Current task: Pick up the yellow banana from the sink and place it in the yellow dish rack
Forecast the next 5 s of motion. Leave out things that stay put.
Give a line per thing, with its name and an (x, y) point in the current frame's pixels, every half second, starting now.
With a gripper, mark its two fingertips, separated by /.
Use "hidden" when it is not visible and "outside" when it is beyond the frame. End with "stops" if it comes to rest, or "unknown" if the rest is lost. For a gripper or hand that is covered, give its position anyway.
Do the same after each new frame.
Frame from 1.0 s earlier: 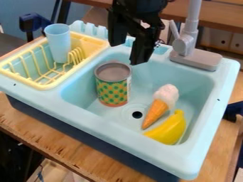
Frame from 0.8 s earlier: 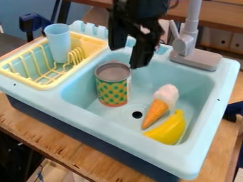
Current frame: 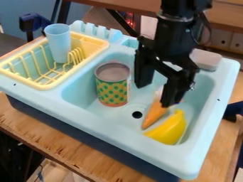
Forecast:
yellow toy banana: (169, 131) (169, 131) (169, 131) (168, 131) (166, 127) (169, 118) (172, 110) (154, 95) (121, 76) (76, 55) (36, 56)
black robot gripper: (143, 86)/(169, 105) (148, 100)/(176, 121) (151, 111)/(178, 132) (150, 118)/(175, 138) (153, 116)/(177, 134) (162, 109)/(183, 126) (171, 102)/(189, 117) (155, 88)/(173, 102) (123, 68)/(143, 81) (76, 47)/(98, 58) (34, 51)/(57, 59)

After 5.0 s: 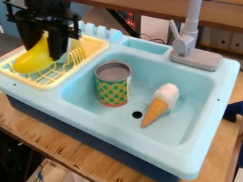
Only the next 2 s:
yellow toy banana: (36, 56) (32, 59) (39, 62) (42, 67) (45, 73)
black robot gripper: (34, 51)/(57, 59) (25, 55)/(49, 60) (32, 58)/(54, 60) (34, 68)/(56, 67) (37, 78)/(58, 74)

